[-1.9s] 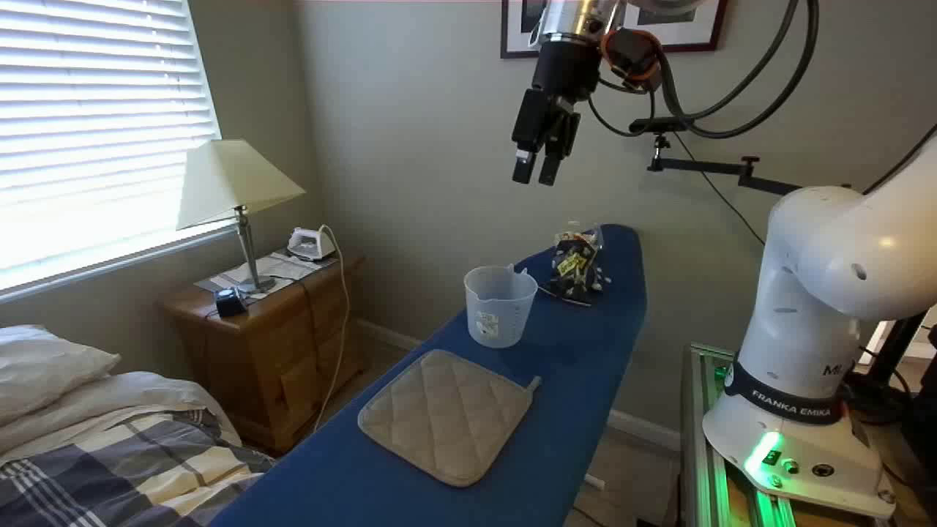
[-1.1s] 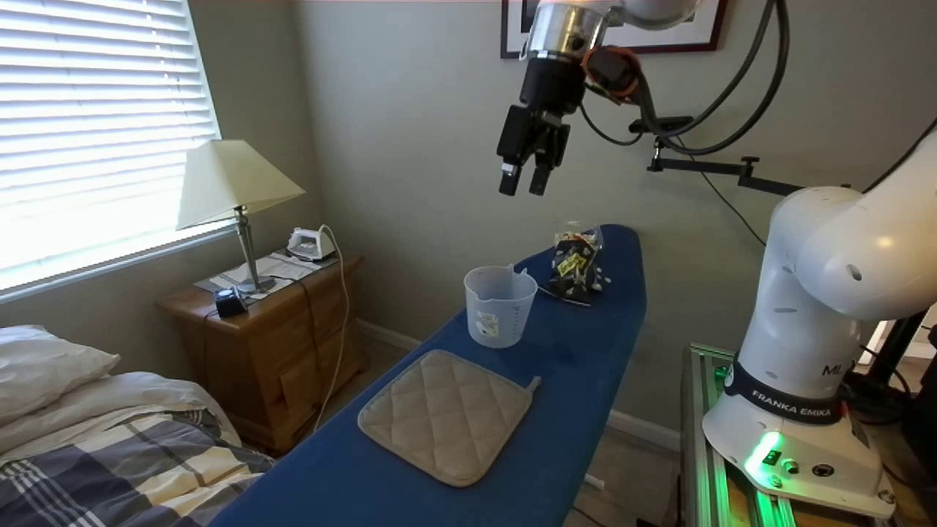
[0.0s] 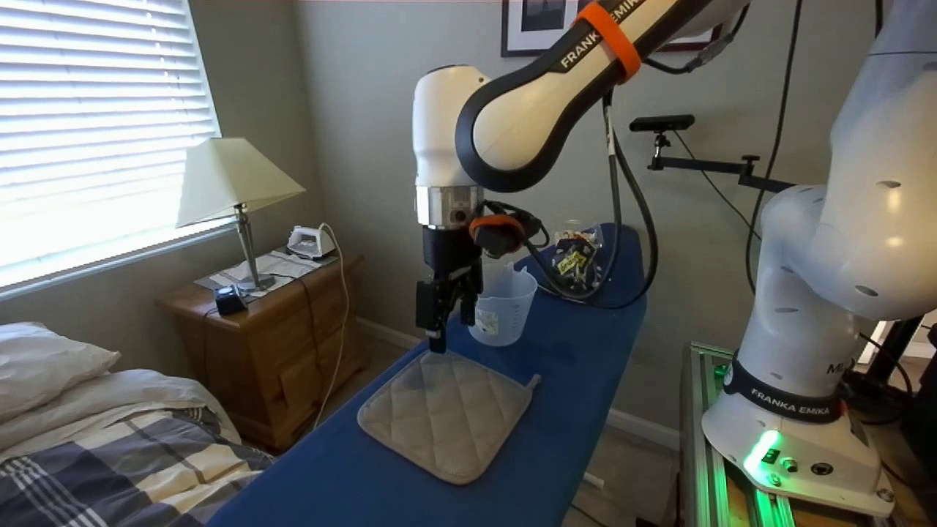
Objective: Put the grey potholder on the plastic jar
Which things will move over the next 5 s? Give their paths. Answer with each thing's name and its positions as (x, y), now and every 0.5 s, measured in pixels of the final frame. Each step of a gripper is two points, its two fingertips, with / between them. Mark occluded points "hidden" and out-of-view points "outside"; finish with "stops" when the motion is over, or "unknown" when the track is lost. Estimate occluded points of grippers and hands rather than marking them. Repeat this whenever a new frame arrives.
gripper: (468, 326)/(440, 351) (460, 340)/(433, 368) (450, 341)/(426, 373) (422, 353)/(405, 393) (395, 374)/(378, 419) (387, 389)/(374, 429) (380, 403)/(375, 419) (376, 397)/(367, 421) (382, 388)/(361, 435) (384, 399)/(368, 433) (380, 404)/(375, 414)

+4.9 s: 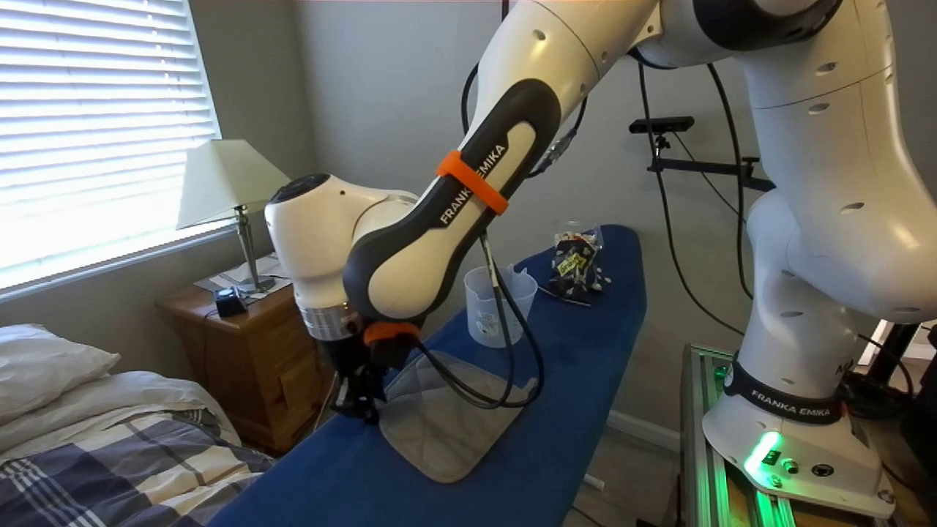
grey quilted potholder: (445, 413) (433, 392) (422, 372) (432, 308) (455, 273) (483, 264) (499, 269) (502, 273) stops
gripper: (380, 404)/(373, 420) (369, 397)/(367, 403) (352, 345)/(349, 350) (356, 277)/(354, 282) (380, 246)/(378, 251) (415, 245)/(414, 250) (434, 254)/(434, 259) (439, 255)/(438, 260) stops

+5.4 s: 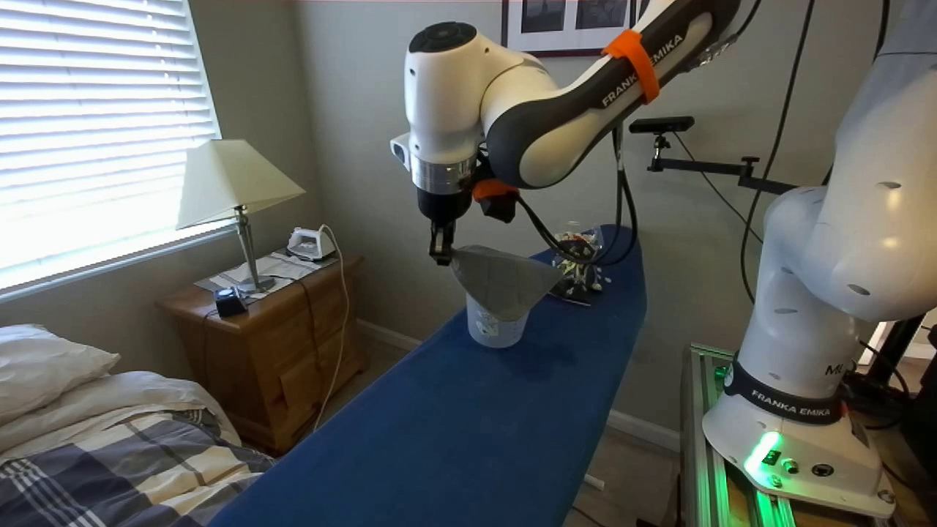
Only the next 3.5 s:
gripper: (443, 257)/(442, 262) (443, 258)/(443, 262) (438, 258)/(436, 268) (437, 252)/(430, 280) (435, 247)/(425, 282) (445, 211)/(418, 238) (497, 182)/(456, 202) (534, 181)/(486, 196)

